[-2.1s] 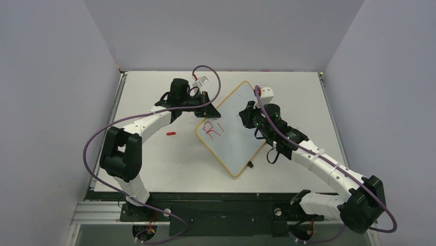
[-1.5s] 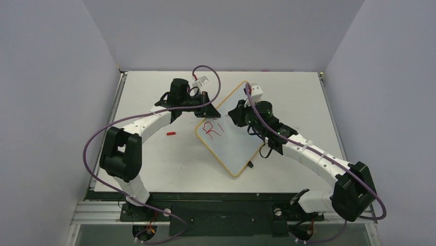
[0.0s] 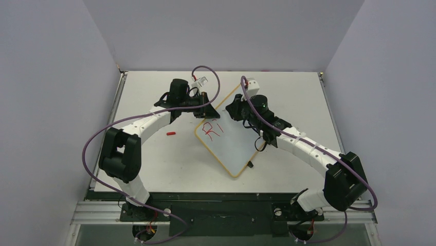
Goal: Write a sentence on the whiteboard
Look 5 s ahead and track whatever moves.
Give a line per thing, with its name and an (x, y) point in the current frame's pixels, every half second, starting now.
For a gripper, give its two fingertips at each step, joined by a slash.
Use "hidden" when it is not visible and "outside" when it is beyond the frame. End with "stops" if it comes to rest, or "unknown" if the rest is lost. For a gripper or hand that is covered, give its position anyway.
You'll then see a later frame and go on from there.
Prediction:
red marker: (230, 110) (228, 113) (230, 116) (233, 115) (237, 116) (235, 119) (233, 121) (238, 116) (240, 111) (242, 110) (244, 106)
robot's right gripper: (226, 107)/(228, 107) (224, 110)/(225, 110) (226, 113)/(227, 113) (230, 112)/(232, 111) (233, 113)/(235, 113) (233, 116)/(235, 116) (226, 120)/(228, 120) (237, 112)/(239, 112) (237, 108)/(239, 108) (238, 107)/(240, 107) (241, 105)/(243, 105)

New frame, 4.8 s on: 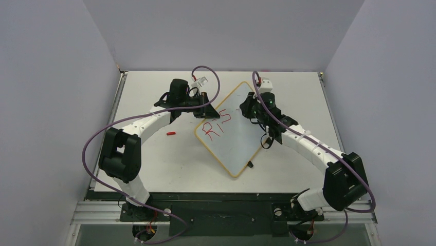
red marker: (245, 109) (243, 103) (245, 105) (247, 108) (249, 110) (251, 107) (252, 109) (254, 120) (258, 122) (256, 119) (253, 124)
robot's right gripper: (241, 106)/(243, 106) (239, 100)/(241, 100) (236, 101)/(238, 101) (237, 108)/(239, 108) (246, 107)/(248, 107) (247, 102)/(249, 102) (248, 105)/(250, 105) (252, 117)/(254, 117) (255, 119)/(257, 119) (253, 114)/(255, 114) (248, 118)/(250, 118)

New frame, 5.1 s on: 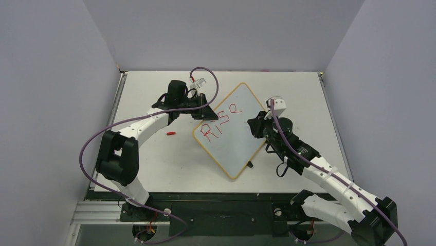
red marker: (252, 125) (242, 139) (230, 147) (227, 148) (224, 147) (223, 149) (224, 151) (227, 153) (225, 156) (223, 150) (225, 141)
robot's right gripper: (249, 120)/(251, 120) (238, 137)/(239, 136) (223, 146)/(224, 144) (223, 144)/(225, 143) (221, 143)/(223, 142) (216, 147)/(218, 145) (222, 148)/(224, 147) (223, 148)/(225, 147) (221, 155)/(222, 153) (218, 147)/(220, 146) (221, 136)/(223, 135)

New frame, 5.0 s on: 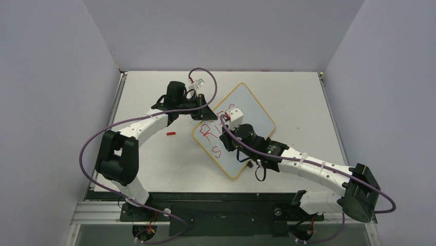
red marker: (225, 141) (225, 142) (228, 146) (229, 148) (228, 144) (229, 141) (232, 144) (235, 143) (232, 135) (234, 136) (236, 139)
robot's right gripper: (221, 137)/(223, 136) (221, 139)/(223, 138) (225, 145)/(227, 144) (225, 145)/(227, 144) (222, 141)/(224, 140) (225, 137)/(227, 136) (229, 141)/(231, 140) (231, 139)/(233, 138) (228, 131)/(231, 131) (230, 133)/(232, 133) (233, 136)/(235, 136)

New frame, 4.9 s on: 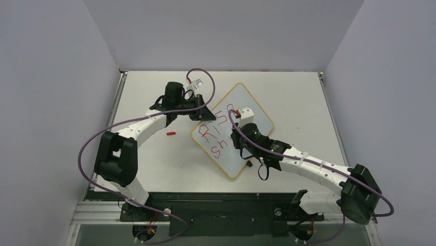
red marker: (236, 139) (236, 137) (232, 132) (231, 132) (233, 131) (235, 129) (236, 129) (236, 131) (238, 134) (240, 135) (237, 131)
robot's right gripper: (232, 135)/(234, 135) (234, 137)/(236, 136) (227, 128)/(229, 128) (227, 128)/(229, 127) (229, 126)/(231, 126) (233, 124)/(235, 124) (232, 126)/(234, 125) (232, 127)/(234, 127) (235, 130)/(237, 130) (235, 131)/(238, 131) (233, 128)/(235, 128)

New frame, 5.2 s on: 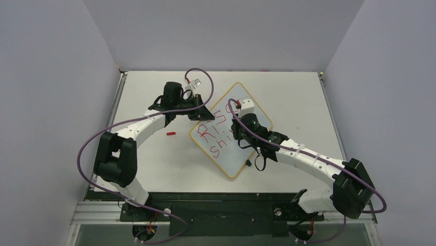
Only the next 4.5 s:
red marker: (236, 130) (237, 126) (239, 126) (240, 127) (242, 128) (243, 126) (244, 122) (244, 121) (243, 119) (242, 116)
robot's right gripper: (232, 127)/(234, 126) (233, 122)/(235, 122) (234, 122)/(236, 121) (237, 127)/(239, 126) (238, 128)/(240, 127) (241, 118)/(243, 118) (241, 119)/(243, 119) (239, 120)/(241, 119) (241, 115)/(243, 115) (238, 113)/(240, 113)

